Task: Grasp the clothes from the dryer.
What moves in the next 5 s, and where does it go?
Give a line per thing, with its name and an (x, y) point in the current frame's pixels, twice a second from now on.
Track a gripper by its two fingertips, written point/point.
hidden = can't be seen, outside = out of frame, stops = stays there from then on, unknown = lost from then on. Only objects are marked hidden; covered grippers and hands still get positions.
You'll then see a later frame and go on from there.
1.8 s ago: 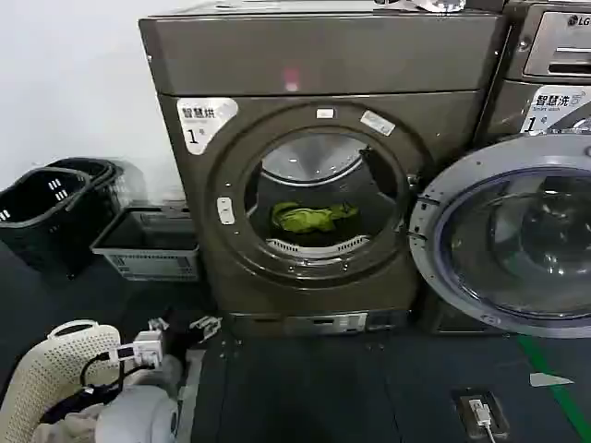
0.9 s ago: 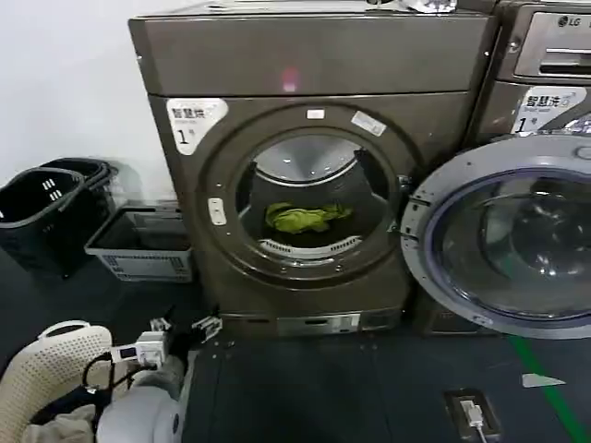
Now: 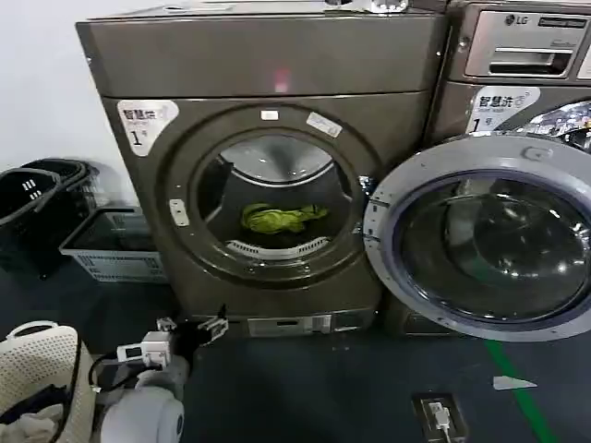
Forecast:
green garment: (281, 219) (271, 219) (259, 220) (247, 220) (247, 221) (247, 225) (250, 233) (253, 243) (253, 253) (247, 265) (242, 281)

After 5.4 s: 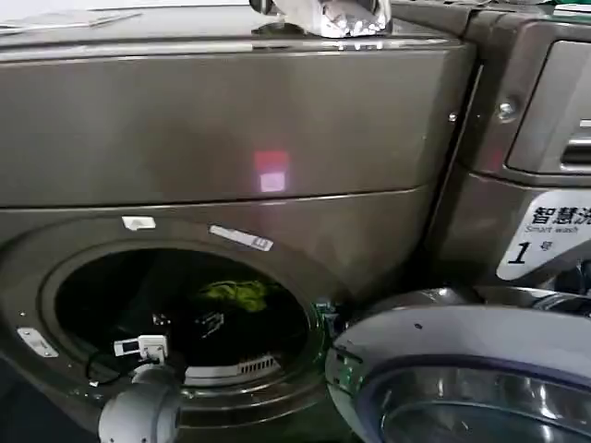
green garment: (238, 293) (238, 293) (238, 293) (238, 293) (238, 293) (238, 293) (238, 293) (238, 294) (237, 294) (229, 285) hidden
robot's left gripper: (182, 293)/(217, 291) (189, 274)/(221, 273) (201, 246)/(229, 245) (216, 221)/(241, 232) (239, 237)/(246, 262) (242, 247)/(243, 273) (248, 257)/(249, 283) (247, 286)/(247, 286) (250, 291)/(250, 291) (248, 269)/(248, 269) (250, 206)/(250, 206)

